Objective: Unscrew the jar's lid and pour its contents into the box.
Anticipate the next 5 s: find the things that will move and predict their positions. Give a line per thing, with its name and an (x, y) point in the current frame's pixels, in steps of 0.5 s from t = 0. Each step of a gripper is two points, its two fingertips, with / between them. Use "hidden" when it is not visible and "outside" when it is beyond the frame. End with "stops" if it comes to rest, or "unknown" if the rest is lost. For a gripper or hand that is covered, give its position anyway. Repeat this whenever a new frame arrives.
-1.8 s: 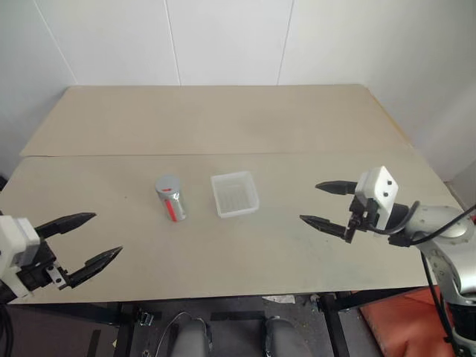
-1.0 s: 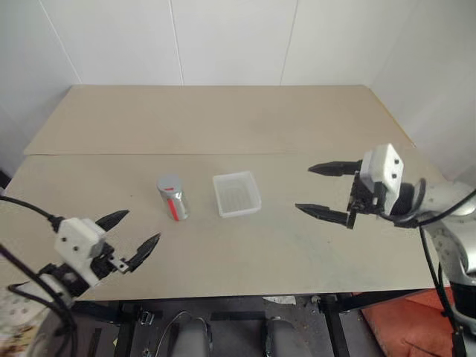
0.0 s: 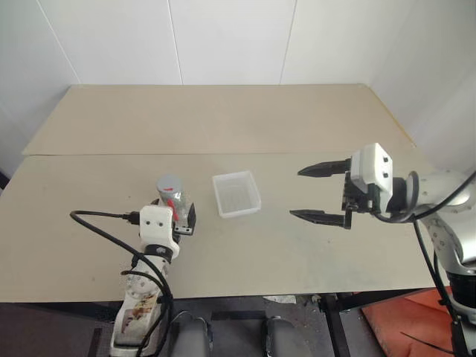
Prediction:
silver jar with red stripe: (174, 202) (175, 201) (176, 200) (171, 182) (189, 171) (213, 177) (219, 179) (219, 179) (218, 180) (220, 191) (214, 197)
gray lid with red mark: (170, 185) (172, 185) (174, 185) (169, 165) (186, 150) (210, 153) (216, 155) (216, 156) (215, 157) (217, 169) (213, 175)
left gripper: (158, 199)/(193, 203) (160, 193)/(191, 196) (162, 188)/(189, 188) (161, 167)/(186, 170) (189, 152)/(203, 169) (220, 156)/(225, 179) (226, 158)/(232, 181) (227, 158)/(232, 183) (229, 159)/(234, 182) (232, 172)/(237, 197) (230, 179)/(232, 204)
right gripper: (297, 173)/(289, 212) (298, 174)/(291, 213) (299, 174)/(293, 215) (283, 158)/(274, 199) (237, 135)/(222, 174) (211, 131)/(194, 166) (206, 132)/(189, 165) (206, 137)/(190, 170) (204, 141)/(193, 166) (198, 156)/(205, 182) (206, 158)/(221, 192)

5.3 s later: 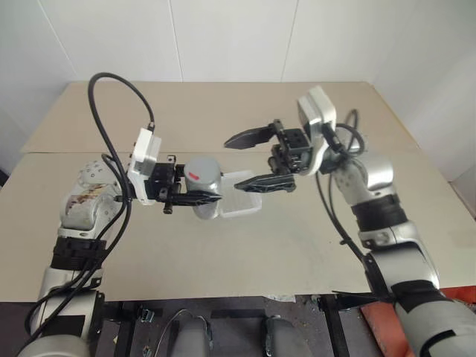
silver jar with red stripe: (205, 193) (208, 179) (201, 181) (191, 183) (189, 188) (195, 185) (198, 186) (198, 185) (193, 183) (194, 187) (198, 187)
gray lid with red mark: (202, 172) (205, 155) (196, 156) (184, 158) (180, 163) (188, 160) (193, 161) (192, 159) (187, 158) (188, 161) (192, 161)
left gripper: (222, 174)/(222, 197) (219, 160)/(222, 181) (213, 160)/(216, 182) (205, 161)/(208, 184) (206, 166)/(205, 189) (211, 164)/(211, 186) (214, 164)/(214, 187) (213, 163)/(213, 185) (209, 162)/(210, 183) (211, 166)/(211, 188) (214, 166)/(214, 189)
right gripper: (224, 145)/(234, 187) (204, 131)/(193, 171) (206, 132)/(194, 167) (212, 132)/(200, 165) (231, 129)/(220, 162) (201, 132)/(188, 170) (174, 132)/(158, 170) (188, 132)/(172, 169) (217, 133)/(202, 166) (229, 129)/(213, 163) (188, 136)/(172, 175)

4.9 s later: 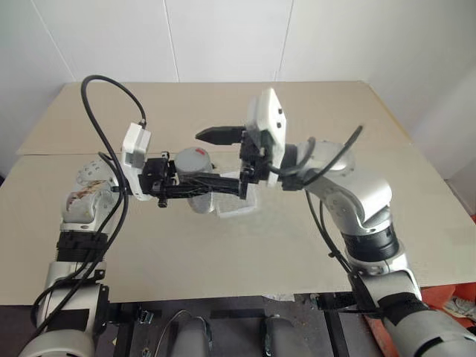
silver jar with red stripe: (198, 187) (198, 187) (196, 186) (193, 186) (193, 187) (195, 188) (196, 189) (195, 188) (195, 188) (195, 174) (206, 144)
gray lid with red mark: (192, 161) (192, 161) (190, 162) (187, 162) (187, 163) (189, 163) (190, 164) (189, 160) (240, 150) (305, 195) (307, 202)
left gripper: (214, 166)/(214, 189) (215, 166)/(214, 189) (212, 166)/(213, 188) (209, 166)/(210, 187) (210, 167)/(210, 189) (211, 168)/(212, 190) (211, 169)/(212, 190) (211, 169)/(211, 190) (209, 172)/(212, 192) (205, 160)/(213, 173) (213, 147)/(220, 129)
right gripper: (195, 137)/(178, 177) (178, 136)/(162, 172) (192, 140)/(177, 172) (211, 142)/(198, 174) (219, 142)/(206, 177) (191, 144)/(175, 178) (187, 144)/(170, 177) (182, 145)/(167, 172) (233, 139)/(220, 154) (299, 186)/(287, 192) (294, 178)/(274, 195)

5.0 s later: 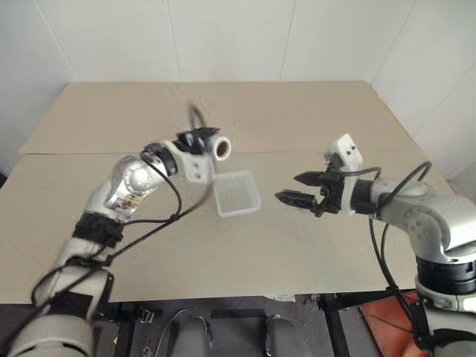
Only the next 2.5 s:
silver jar with red stripe: (206, 144) (237, 150) (230, 140) (194, 152) (185, 167) (181, 178)
left gripper: (213, 147)/(220, 129) (248, 152)/(254, 155) (244, 141)/(250, 142) (189, 145)/(210, 149) (170, 163)/(194, 172) (156, 182)/(181, 199)
right gripper: (294, 178)/(274, 195) (280, 179)/(263, 198) (280, 177)/(263, 198) (283, 175)/(267, 199) (284, 176)/(268, 201) (286, 178)/(269, 203)

